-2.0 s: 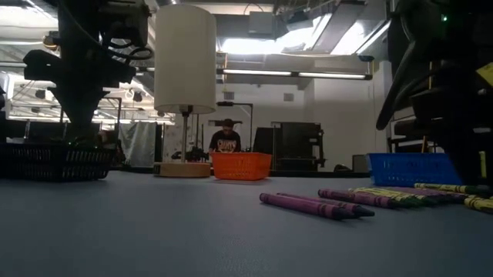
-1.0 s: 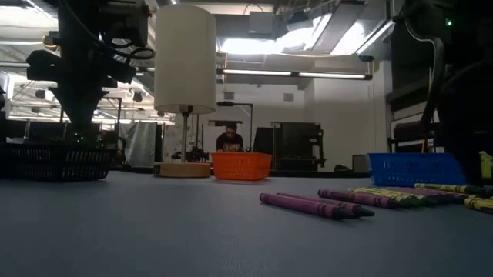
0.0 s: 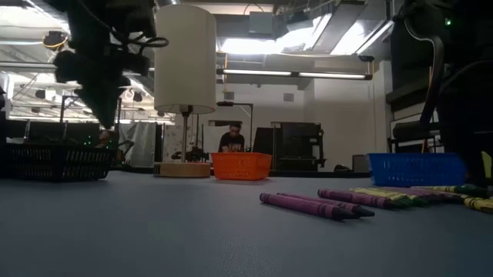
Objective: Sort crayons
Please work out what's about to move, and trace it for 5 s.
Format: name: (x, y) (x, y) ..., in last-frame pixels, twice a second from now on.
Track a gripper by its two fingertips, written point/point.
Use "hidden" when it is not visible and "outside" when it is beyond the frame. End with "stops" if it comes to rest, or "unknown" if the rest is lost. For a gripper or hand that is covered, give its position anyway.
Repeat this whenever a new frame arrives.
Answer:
robot's left gripper: (115, 126)/(111, 127) (164, 107)/(162, 105) (181, 84)/(177, 80) (187, 73)/(182, 68) (207, 93)/(201, 89) (239, 97)/(232, 93) (270, 89)/(262, 84) (299, 111)/(289, 107) (280, 174)/(267, 174) (276, 179)/(263, 181) (293, 163)/(281, 164)
robot's right gripper: outside (477, 152)/(470, 152) (437, 132)/(432, 132) (421, 131)/(419, 130) (419, 133)/(417, 132) (415, 133)/(414, 132) (416, 134)/(412, 132) (410, 135)/(406, 133) (397, 136)/(394, 134) stops

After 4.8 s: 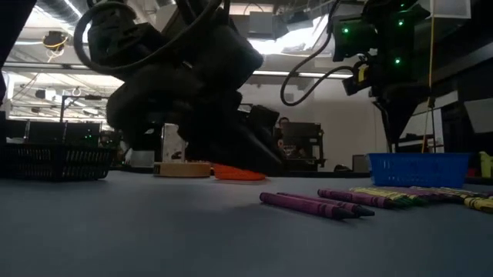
purple crayon: (305, 206) (311, 206) (318, 206) (325, 176) (332, 139) (338, 102) (332, 106) (332, 105) (334, 95) (334, 97) (341, 102)
purple crayon: (324, 205) (324, 205) (330, 204) (335, 203) (341, 201) stops
robot's left gripper: (288, 168)/(276, 169) (283, 200)/(270, 203) (276, 212)/(266, 214) (278, 209)/(276, 209) (309, 135)/(309, 135) (320, 106)/(320, 106) (318, 109)/(318, 108) (318, 108)/(318, 107) (322, 99)/(322, 98) (321, 99)/(321, 99) (322, 100)/(323, 94)
robot's right gripper: (397, 136)/(394, 134) (397, 136)/(394, 134) (397, 136)/(394, 134) (401, 121)/(399, 121) (369, 77)/(367, 88) (340, 63)/(337, 76) (347, 87)/(341, 96) (351, 87)/(345, 96) (350, 88)/(346, 95) (349, 91)/(347, 94) (353, 94)/(352, 95)

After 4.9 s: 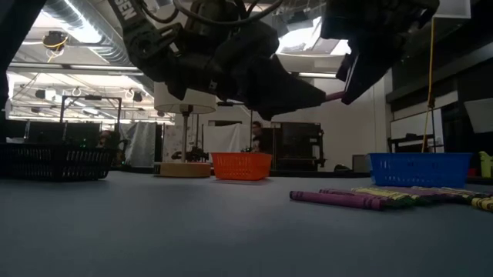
purple crayon: (335, 96) (366, 126) hidden hidden hidden hidden hidden hidden hidden hidden hidden
robot's right gripper: (350, 92)/(349, 93) (386, 119)/(384, 120) (410, 124)/(409, 123) (415, 118)/(414, 117) (419, 119)/(415, 115) (422, 124)/(416, 121) (459, 96)/(442, 107) outside outside outside outside

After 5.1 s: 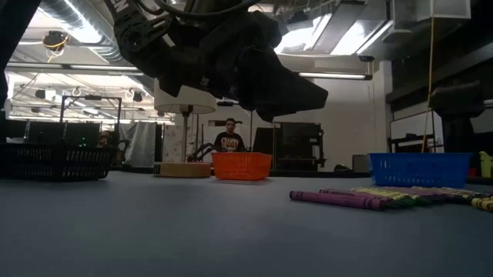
yellow crayon: hidden hidden hidden hidden hidden (383, 136) (327, 132) (271, 126) (257, 129) (256, 137) hidden
robot's left gripper: (324, 103)/(323, 95) (324, 103)/(323, 95) (324, 103)/(323, 96) (324, 103)/(323, 96) (324, 101)/(323, 94) (302, 46)/(298, 37) (225, 23)/(216, 11) (203, 20)/(193, 9) (210, 30)/(204, 22) stops
robot's right gripper: outside outside outside outside outside (446, 146)/(440, 145) (308, 127)/(306, 126) (256, 116)/(255, 115) (256, 118)/(255, 117) (251, 132)/(250, 131) (253, 134)/(249, 129)

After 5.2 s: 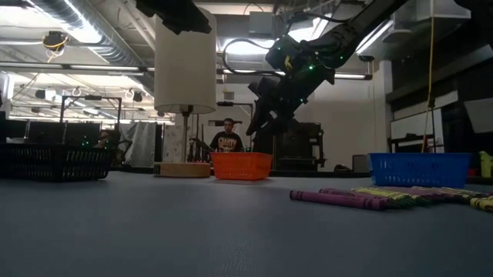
robot's left gripper: (212, 31)/(207, 24) (224, 11)/(220, 3) outside (284, 28)/(279, 19) (325, 42)/(325, 35) (373, 56)/(374, 51) (378, 132)/(377, 131) (371, 179)/(366, 180) (360, 192)/(354, 193) (358, 190)/(353, 191) (353, 193)/(349, 193)
robot's right gripper: (254, 135)/(249, 129) (267, 118)/(262, 111) (327, 96)/(324, 92) (410, 83)/(401, 78) (438, 83)/(431, 77) (446, 87)/(440, 82) (433, 59)/(429, 58) stops

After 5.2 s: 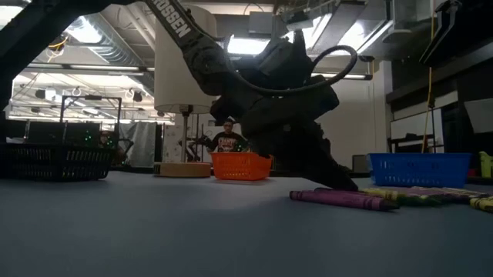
purple crayon: (356, 198) (349, 196) (349, 196) (346, 196) (346, 196) (346, 196) (344, 196) stops
green crayon: (398, 195) (396, 194) (396, 194) (394, 193) (394, 193) (393, 192) (391, 170) (390, 148) (372, 124) (345, 99) (317, 75)
green crayon: (393, 196) (396, 195) (396, 195) (404, 195) stops
robot's left gripper: (350, 193)/(348, 192) (349, 192)/(345, 193) (344, 197)/(340, 199) (336, 202)/(334, 200) (337, 202)/(335, 202) (336, 202)/(336, 202) (339, 198)/(338, 198) (348, 161)/(348, 160) (370, 99)/(370, 98) (357, 95)/(357, 95) (292, 74)/(292, 74)

